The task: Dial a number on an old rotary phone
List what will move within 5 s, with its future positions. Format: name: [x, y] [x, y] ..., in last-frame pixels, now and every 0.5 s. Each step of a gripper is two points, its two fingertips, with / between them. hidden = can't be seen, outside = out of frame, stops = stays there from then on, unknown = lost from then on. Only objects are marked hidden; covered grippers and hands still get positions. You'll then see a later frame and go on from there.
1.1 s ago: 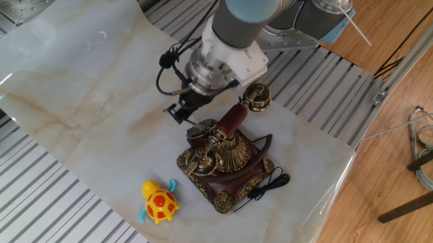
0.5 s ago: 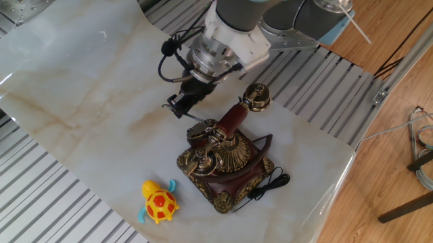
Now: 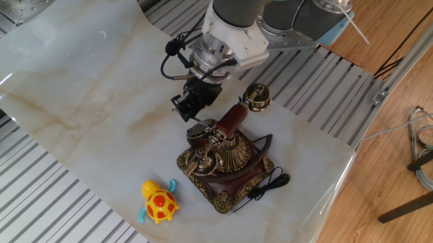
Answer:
black and clear pen: [189, 117] [184, 106] [181, 103] [173, 104] [164, 104] [154, 110] [152, 122] stops
gripper: [188, 117]/[188, 117] [181, 106]/[181, 106] [178, 102]/[178, 102] [167, 110]/[167, 110] [161, 104]/[161, 104] [151, 111]/[150, 111] [156, 107]/[138, 112] [159, 95]/[143, 99] [151, 95]/[150, 95] [144, 81]/[144, 81] [134, 83]/[134, 83]

